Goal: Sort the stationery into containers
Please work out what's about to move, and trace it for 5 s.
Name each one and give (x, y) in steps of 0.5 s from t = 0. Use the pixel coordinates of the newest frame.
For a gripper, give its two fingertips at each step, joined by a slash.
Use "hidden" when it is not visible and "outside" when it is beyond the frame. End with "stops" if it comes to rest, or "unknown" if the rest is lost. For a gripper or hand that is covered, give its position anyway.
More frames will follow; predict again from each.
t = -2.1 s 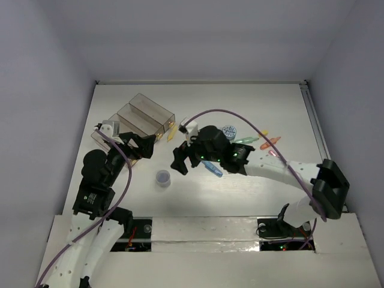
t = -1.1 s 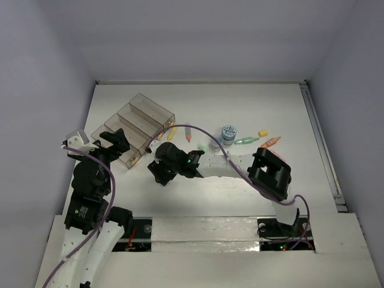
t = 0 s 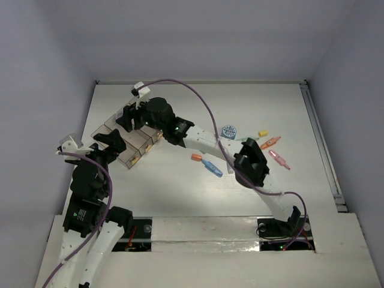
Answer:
clear jar of purple clips: (123, 116) (122, 117) (124, 122) (126, 127) (126, 133) stops
robot's left gripper: (97, 142)/(118, 129) (98, 143)/(119, 130) (99, 142)/(120, 130) (99, 142)/(120, 130) (99, 142)/(120, 130) (99, 142)/(121, 130) (101, 141)/(123, 130) (102, 141)/(124, 130) (106, 138)/(128, 128) (107, 122)/(127, 110) (103, 122)/(122, 110)
robot's right gripper: (116, 121)/(126, 113) (116, 121)/(125, 114) (117, 125)/(126, 119) (117, 126)/(127, 120) (120, 131)/(132, 124) (171, 108)/(187, 105) (206, 144)/(226, 144) (209, 142)/(227, 144) (208, 141)/(224, 142) (208, 138)/(220, 138) (159, 122)/(171, 119)

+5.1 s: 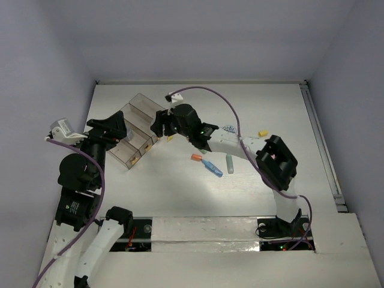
clear jar of blue clips: hidden (136, 131) (138, 136) (139, 142) stops
blue jar with patterned lid: (228, 134) (228, 134) (228, 134) (228, 134) (228, 134) (227, 134) (223, 133) (221, 133) (215, 127) (199, 116) (175, 113)
robot's left gripper: (103, 122)/(122, 110) (103, 123)/(122, 111) (99, 125)/(118, 112) (100, 125)/(119, 113) (110, 126)/(131, 117) (123, 124)/(145, 118) stops
robot's right gripper: (152, 126)/(163, 122) (132, 135)/(142, 129) (133, 139)/(143, 133) (127, 137)/(142, 127) (183, 113)/(201, 112) (223, 127)/(242, 130) (220, 128)/(238, 130) (214, 127)/(232, 127) (215, 130)/(229, 130) (191, 109)/(205, 107) (155, 110)/(168, 105)

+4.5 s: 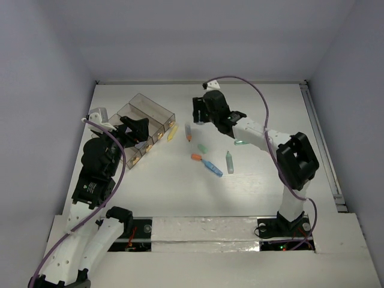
blue jar with patterned lid: (201, 116) (177, 113) (161, 113) (162, 117) stops
grey highlighter with orange tip: (188, 132) (188, 132) (188, 132) (188, 132) (188, 132) (188, 132) hidden hidden (178, 141) stops
green cap: (202, 148) (202, 148) (202, 148) (202, 148) (202, 148) (202, 148) (202, 148) (204, 150) (207, 153) stops
robot's left gripper: (127, 124)/(148, 119) (126, 124)/(148, 119) (126, 124)/(148, 119) (126, 124)/(148, 119) (132, 124)/(154, 120) (143, 125)/(161, 124) (144, 126)/(164, 125) (146, 126)/(164, 126) (155, 128)/(168, 128) (164, 132)/(172, 131) (170, 135)/(174, 134)
robot's right gripper: (195, 112)/(209, 110) (156, 109)/(168, 104) (155, 110)/(167, 106) (151, 110)/(167, 105) (186, 110)/(186, 110) (187, 133)/(198, 130) (187, 133)/(193, 132) (196, 138)/(200, 136) (182, 137)/(185, 133) (176, 143)/(179, 139) (174, 144)/(176, 139)

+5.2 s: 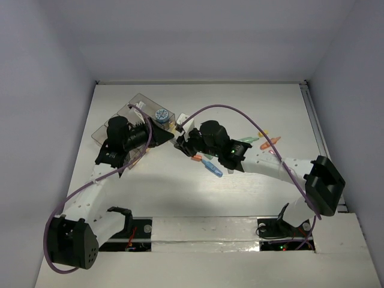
grey highlighter with orange tip: (178, 143) (168, 138) (160, 138) (163, 137) (169, 137) (173, 137) (173, 137) (180, 149) (190, 166) (187, 170) (183, 169)
robot's left gripper: (171, 135)/(173, 135) (162, 130)/(164, 130) (156, 131)/(158, 131) (155, 132)/(158, 132) (162, 130)/(164, 130) (164, 128)/(164, 129) (164, 130)/(165, 131) (166, 133)/(168, 135) (172, 151)/(179, 158) (182, 172)/(185, 178) (185, 178)/(185, 179)
robot's right gripper: (174, 145)/(176, 141) (179, 148)/(186, 139) (193, 156)/(202, 147) (191, 154)/(199, 145) (188, 134)/(198, 120) (181, 142)/(184, 130) (175, 140)/(174, 131) (175, 139)/(175, 138) (197, 165)/(197, 164) (191, 174)/(191, 173) (187, 173)/(187, 172)

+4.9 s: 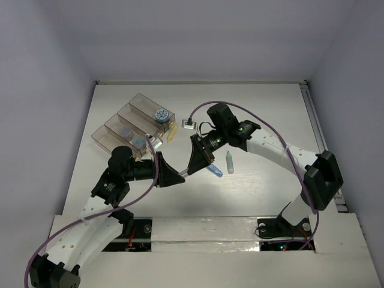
grey highlighter with orange tip: (185, 173) (177, 156) (167, 141) (158, 131) (161, 130) (166, 131) (178, 134) (187, 132) stops
orange cap: hidden hidden (196, 157) (196, 157) (196, 157) (197, 156) hidden (199, 120) (196, 117) (193, 117) (192, 118)
robot's left gripper: (184, 178)/(185, 180) (181, 167)/(182, 168) (167, 144)/(170, 144) (160, 138)/(163, 138) (164, 137)/(166, 137) (169, 137)/(171, 137) (180, 143)/(182, 143) (186, 138)/(189, 139) stops
robot's right gripper: (187, 172)/(187, 172) (185, 168)/(187, 156) (186, 155)/(190, 149) (185, 157)/(193, 147) (193, 158)/(197, 154) (193, 147)/(197, 144) (198, 106)/(202, 106) (198, 113)/(202, 114) (195, 110)/(199, 111) (191, 111)/(195, 112) (191, 111)/(195, 112)

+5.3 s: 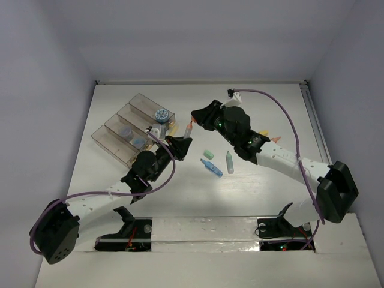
grey highlighter with orange tip: (188, 131) (188, 131) (187, 131) (186, 132) (187, 134) (188, 134) (186, 134) (173, 127) (156, 120) (151, 123) (151, 123)
orange cap: (194, 118) (193, 119) (190, 121) (188, 124) (189, 127) (190, 127) (188, 127) (173, 120) (154, 110) (148, 113) hidden
robot's left gripper: (188, 137)/(191, 138) (188, 137)/(191, 138) (187, 136)/(190, 137) (186, 136)/(189, 137) (186, 138)/(189, 139) (187, 139)/(190, 139) (188, 136)/(191, 137) (160, 130)/(177, 132) (141, 132)/(158, 133) (140, 137)/(157, 138) (149, 136)/(166, 138)
robot's right gripper: (193, 111)/(197, 112) (192, 112)/(195, 113) (188, 114)/(192, 115) (186, 117)/(189, 119) (187, 122)/(189, 123) (189, 124)/(191, 125) (189, 122)/(192, 123) (175, 109)/(178, 110) (146, 105)/(149, 104) (138, 118)/(145, 114) (149, 115)/(154, 112)

